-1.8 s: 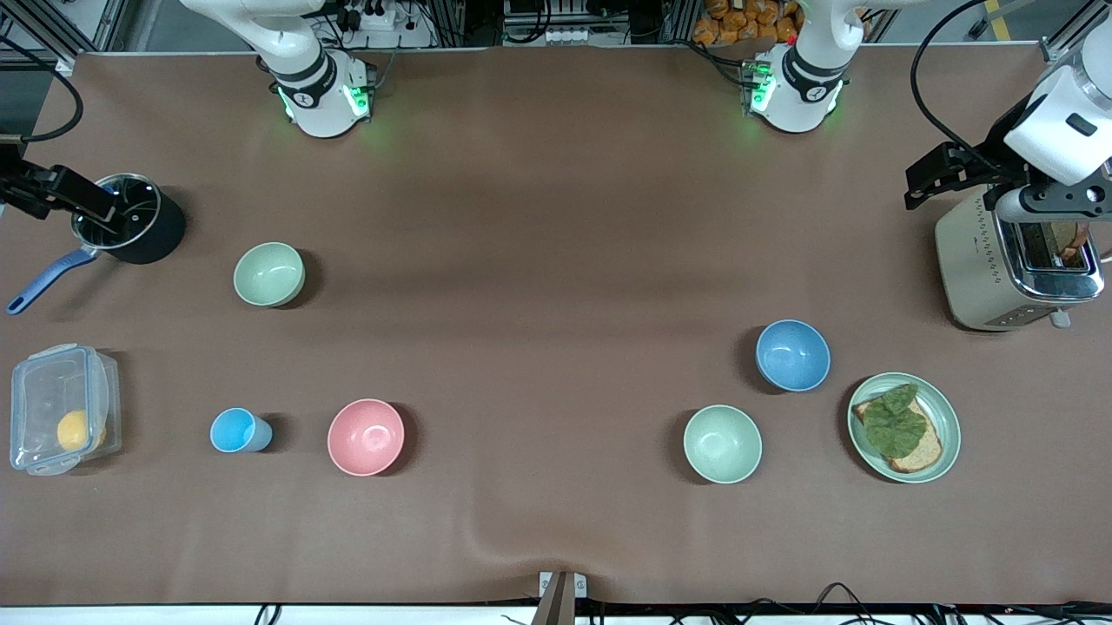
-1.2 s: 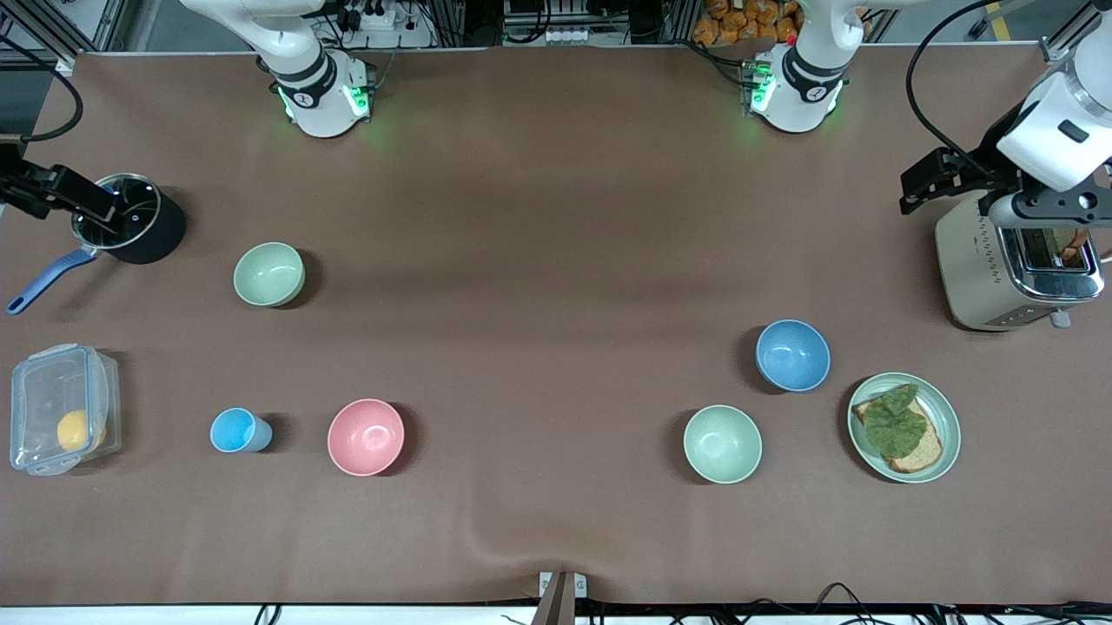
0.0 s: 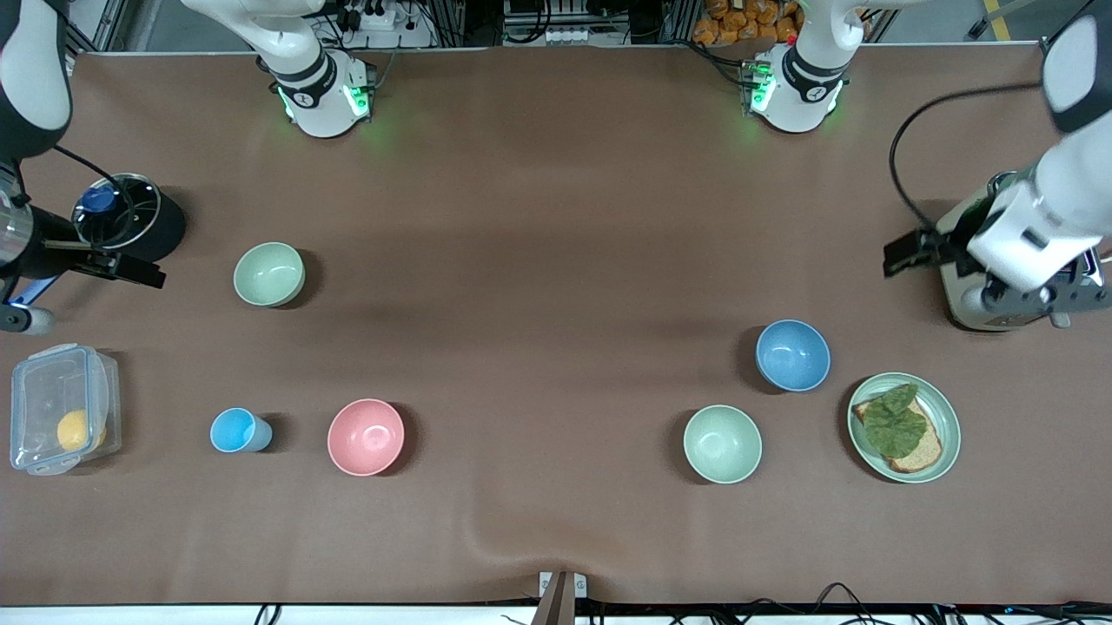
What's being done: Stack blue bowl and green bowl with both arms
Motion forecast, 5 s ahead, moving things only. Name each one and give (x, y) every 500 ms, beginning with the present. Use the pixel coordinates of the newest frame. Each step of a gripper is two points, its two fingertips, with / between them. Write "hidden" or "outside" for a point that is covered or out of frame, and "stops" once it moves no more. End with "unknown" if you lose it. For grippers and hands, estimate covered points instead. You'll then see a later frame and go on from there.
green bowl: (269, 274) (269, 274) (269, 274) (269, 274) (269, 275) (270, 279) (307, 289) (374, 289) (454, 282) (501, 273) (527, 264)
blue bowl: (792, 356) (792, 356) (792, 356) (792, 356) (793, 359) (798, 369) (812, 369) (797, 367) (761, 363) (721, 352) (681, 336)
robot's left gripper: (887, 273)/(954, 272) (843, 357)/(898, 355) (816, 377)/(865, 373) (802, 368)/(848, 365) (807, 365)/(829, 364) (827, 369)/(830, 369) (847, 367)/(850, 367) (837, 366)/(840, 365) (787, 358)/(790, 357) (745, 347)/(748, 346) (693, 325)/(696, 325)
robot's right gripper: (99, 267)/(160, 281) (146, 283)/(194, 297) (179, 293)/(225, 294) (183, 285)/(226, 282) (216, 286)/(249, 283) (236, 287)/(238, 287) (270, 289)/(271, 289) (344, 286)/(345, 286) (425, 274)/(427, 275) (480, 259)/(481, 259) (518, 245)/(522, 246)

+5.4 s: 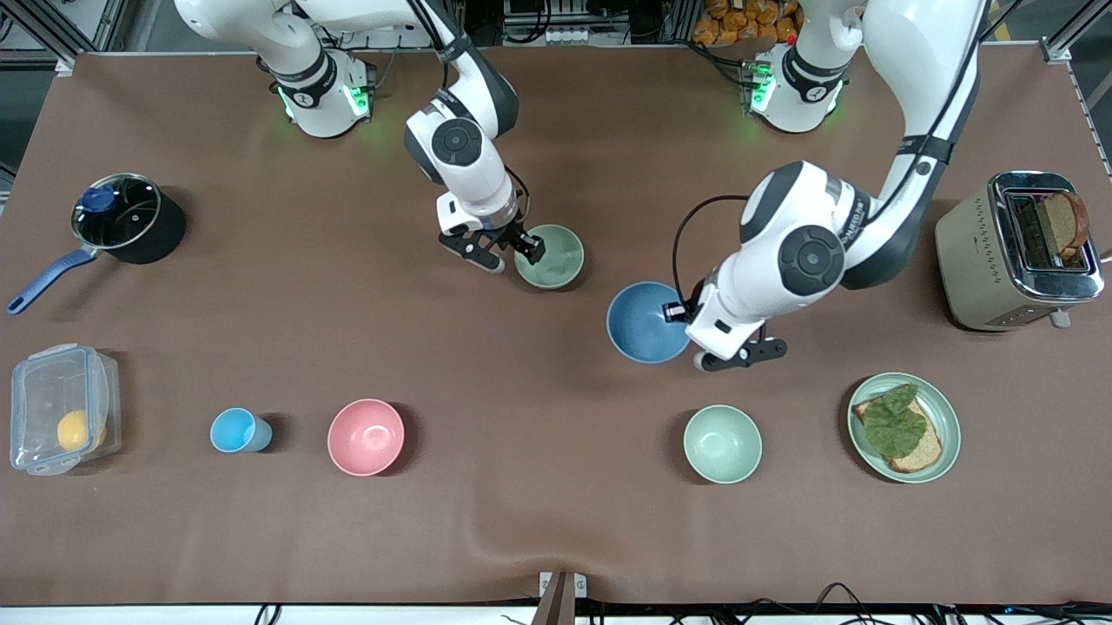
blue bowl: (648, 323) (603, 289) (551, 253) stops
robot's left gripper: (682, 317)/(685, 316) (634, 286)/(637, 286) (583, 249)/(585, 248) (575, 248)/(578, 247) (564, 256)/(585, 254) (596, 303)/(646, 293) (711, 326)/(770, 316) (804, 300)/(870, 292) (862, 254)/(933, 251) (915, 213)/(991, 213) (913, 203)/(990, 206)
robot's right gripper: (507, 247)/(533, 260) (463, 261)/(498, 288) (459, 269)/(478, 308) (480, 273)/(491, 315) (491, 270)/(501, 311) (490, 270)/(502, 311) (403, 261)/(425, 301) (297, 251)/(328, 286) (162, 258)/(205, 281) (64, 249)/(113, 267) (78, 228)/(134, 240)

